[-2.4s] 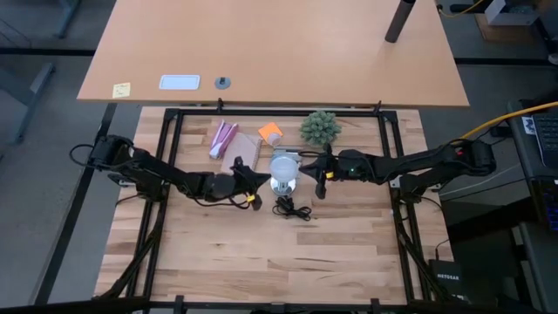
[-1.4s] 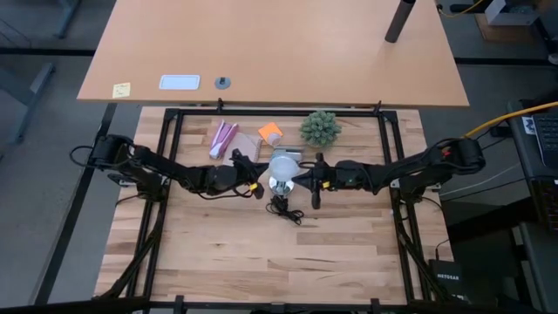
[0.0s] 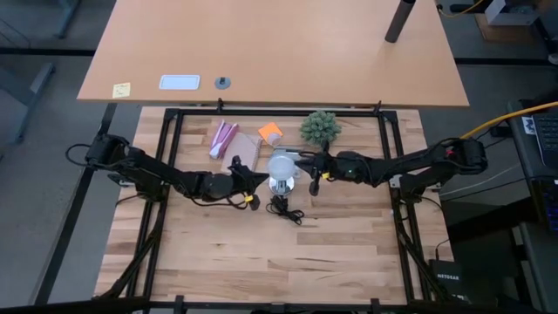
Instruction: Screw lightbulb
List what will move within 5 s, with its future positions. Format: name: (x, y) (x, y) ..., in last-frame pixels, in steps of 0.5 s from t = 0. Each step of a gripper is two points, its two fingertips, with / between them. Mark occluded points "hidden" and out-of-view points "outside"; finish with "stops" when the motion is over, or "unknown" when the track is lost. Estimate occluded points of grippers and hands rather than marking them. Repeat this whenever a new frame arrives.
robot's right gripper: (294, 165)/(295, 164) (293, 173)/(293, 172) (292, 173)/(292, 172) (298, 161)/(298, 160) (299, 159)/(299, 158) (295, 164)/(295, 164) (294, 168)/(295, 168) (292, 176)/(292, 175) (301, 160)/(301, 160) (301, 153)/(301, 153) (297, 162)/(297, 161)

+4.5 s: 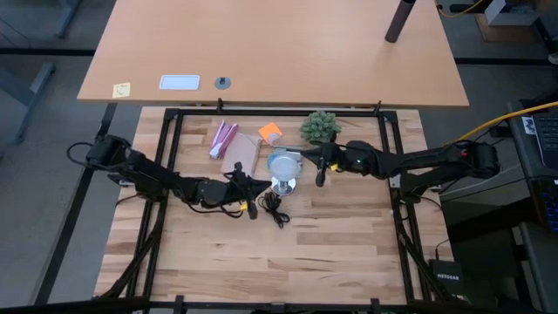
robot's left gripper: (272, 183)/(272, 183) (274, 177)/(274, 177) (273, 173)/(273, 173) (273, 169)/(273, 169) (270, 169)/(270, 169) (272, 186)/(272, 186) (275, 179)/(275, 179) (274, 175)/(274, 175) (275, 186)/(275, 186) (276, 185)/(276, 185) (277, 179)/(277, 179)
robot's right gripper: (301, 153)/(301, 153) (297, 162)/(297, 161) (296, 170)/(296, 169) (295, 176)/(295, 175) (300, 166)/(300, 165) stops

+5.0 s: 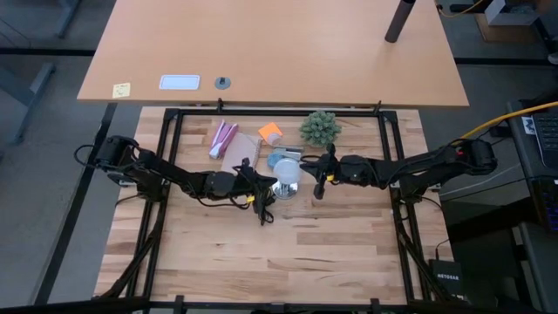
bundled black power cord: (264, 204) (264, 204) (261, 198) (260, 196) (260, 196) (260, 195) (261, 190) stops
robot's left gripper: (277, 179)/(277, 179) (276, 175)/(276, 175) (274, 170)/(274, 170) (272, 165)/(272, 165) (277, 184)/(277, 184) (283, 181)/(283, 181) (281, 177)/(281, 177) (280, 177)/(280, 177) (262, 163)/(262, 163) (216, 138)/(216, 138) (218, 142)/(218, 142)
robot's right gripper: (300, 168)/(300, 167) (299, 173)/(299, 173) (298, 179)/(298, 178) (299, 171)/(299, 170) (305, 163)/(305, 163) (302, 170)/(303, 169) (302, 179)/(302, 179) (301, 188)/(302, 187) (316, 174)/(316, 173) (382, 144)/(382, 143) (384, 147)/(384, 146)

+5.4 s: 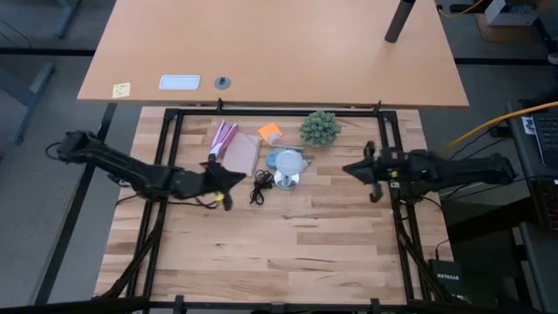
bundled black power cord: (261, 186) (261, 186) (261, 186) (261, 187) (261, 187) (263, 189) (265, 193) (267, 198) (268, 199) (269, 200) (272, 204)
robot's left gripper: (245, 174)/(245, 174) (265, 150)/(265, 150) (279, 151)/(279, 151) (282, 152)/(282, 152) (278, 150)/(278, 150) (278, 160)/(278, 160) (279, 167)/(279, 167) (280, 173)/(280, 173) (276, 157)/(276, 157) (281, 161)/(281, 161) (282, 169)/(282, 169)
robot's right gripper: (344, 169)/(344, 168) (312, 172)/(312, 171) (305, 170)/(305, 170) (306, 168)/(306, 168) (304, 172)/(305, 172) (304, 172)/(305, 172) (307, 166)/(308, 166) (309, 163)/(309, 163) (308, 167)/(309, 166) (308, 174)/(308, 173) (310, 167)/(311, 167)

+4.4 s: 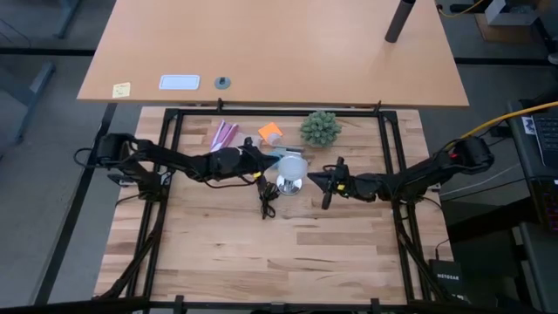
bundled black power cord: (269, 199) (271, 203) (273, 205) (274, 205) (274, 205) (274, 205) (282, 211) stops
robot's left gripper: (279, 159)/(279, 159) (281, 167)/(281, 167) (282, 178)/(282, 178) (281, 164)/(281, 164) (279, 150)/(279, 150) (282, 162)/(282, 162) (284, 174)/(284, 174) (285, 171)/(285, 171) (283, 157)/(283, 157) (285, 163)/(285, 163) (286, 171)/(286, 171)
robot's right gripper: (308, 174)/(308, 174) (310, 169)/(310, 169) (312, 157)/(312, 157) (312, 155)/(312, 155) (310, 177)/(311, 176) (309, 176)/(309, 176) (312, 168)/(312, 168) (313, 158)/(313, 157) (314, 174)/(314, 174) stops

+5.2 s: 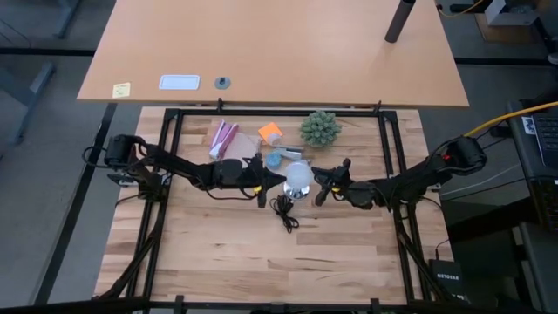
robot's left gripper: (286, 179)/(286, 179) (287, 176)/(287, 176) (285, 157)/(285, 157) (285, 163)/(285, 163) (285, 173)/(285, 173) (285, 180)/(285, 180) (287, 169)/(287, 169) (284, 157)/(284, 157) (287, 167)/(287, 167) (288, 178)/(288, 178) (288, 181)/(288, 181)

